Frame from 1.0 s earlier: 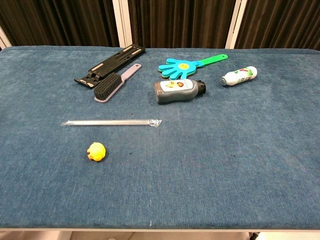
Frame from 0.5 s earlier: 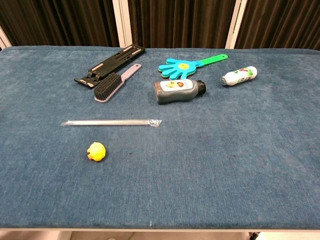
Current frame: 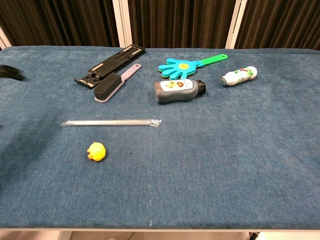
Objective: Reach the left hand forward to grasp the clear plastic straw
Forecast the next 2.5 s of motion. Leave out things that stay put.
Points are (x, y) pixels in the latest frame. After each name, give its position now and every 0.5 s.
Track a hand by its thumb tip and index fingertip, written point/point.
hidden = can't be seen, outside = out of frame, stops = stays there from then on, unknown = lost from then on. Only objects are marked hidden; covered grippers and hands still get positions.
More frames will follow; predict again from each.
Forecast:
clear plastic wrapped straw: (112, 122) (112, 122) (112, 122) (112, 125) (117, 128) (123, 127)
left robot hand: (1, 127)/(23, 79) (77, 131)/(98, 101) (93, 132)/(107, 114) (103, 133)/(111, 122) (114, 132)/(117, 125) (118, 131)/(122, 124)

